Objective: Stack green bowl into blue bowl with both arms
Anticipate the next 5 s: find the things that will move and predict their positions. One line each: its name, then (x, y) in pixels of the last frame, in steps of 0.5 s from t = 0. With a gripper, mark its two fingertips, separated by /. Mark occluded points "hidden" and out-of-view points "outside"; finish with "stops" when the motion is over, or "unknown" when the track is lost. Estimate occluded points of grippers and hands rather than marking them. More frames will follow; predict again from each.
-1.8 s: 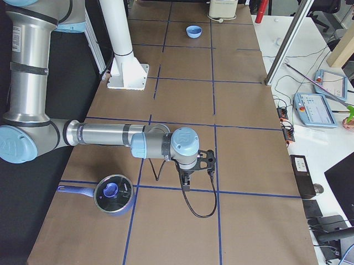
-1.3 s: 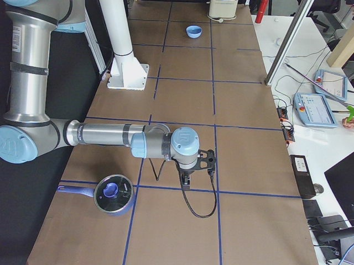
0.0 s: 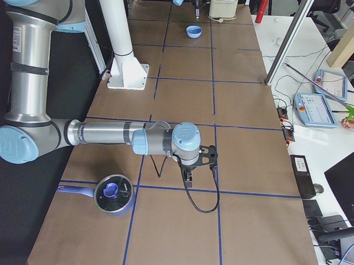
blue bowl: (194, 31) (194, 31) (197, 33) (201, 36) (205, 39) (200, 54) (195, 69) (191, 75) stops
robot's left gripper: (196, 19)/(197, 22) (194, 26)/(195, 30) (193, 30)/(194, 31) (194, 31)/(194, 31) (201, 38)/(202, 38) (196, 61)/(197, 61) (193, 68)/(193, 68) (192, 68)/(193, 70) (196, 56)/(200, 61) (194, 36)/(197, 41) (193, 27)/(196, 32)
robot's right gripper: (189, 162)/(189, 182) (189, 162)/(189, 182) (189, 162)/(189, 182) (192, 159)/(192, 179) (191, 159)/(192, 179) (191, 157)/(191, 177) (190, 155)/(191, 175) (191, 154)/(191, 174) (192, 152)/(192, 172) (193, 146)/(193, 163) (187, 149)/(186, 166)

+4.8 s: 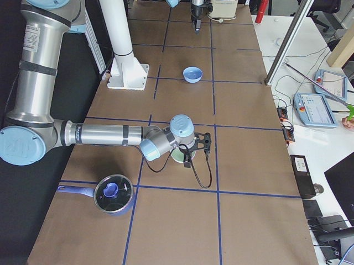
green bowl: (183, 153) (183, 152) (184, 151) (188, 137) (198, 109) (207, 81) (198, 70) (193, 67) (193, 70) stops
robot's left gripper: (193, 29)/(196, 34) (193, 27)/(196, 32) (193, 27)/(196, 32) (193, 26)/(196, 32) (194, 25)/(197, 31) (194, 25)/(197, 31) (193, 26)/(196, 32) (193, 25)/(195, 32) (192, 25)/(195, 31) (192, 25)/(195, 31) (195, 18)/(197, 25)
robot's right gripper: (190, 146)/(189, 164) (185, 150)/(183, 166) (183, 156)/(181, 169) (182, 159)/(182, 160) (195, 130)/(195, 131) (204, 94)/(204, 95) (195, 79)/(195, 80) (190, 75)/(190, 76) (192, 73)/(192, 76) (196, 71)/(195, 81) (201, 79)/(201, 90)

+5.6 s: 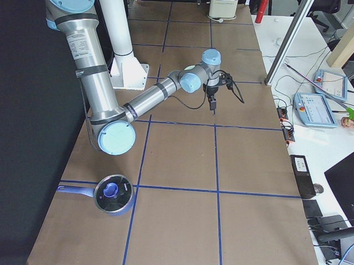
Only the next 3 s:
robot's left gripper: (199, 1)/(198, 8) outside outside stops
robot's right gripper: (208, 98)/(212, 111) (202, 134)/(207, 150) (199, 152)/(202, 171) (198, 158)/(201, 177) (196, 167)/(197, 187) (194, 172)/(194, 192) (195, 171)/(195, 191)

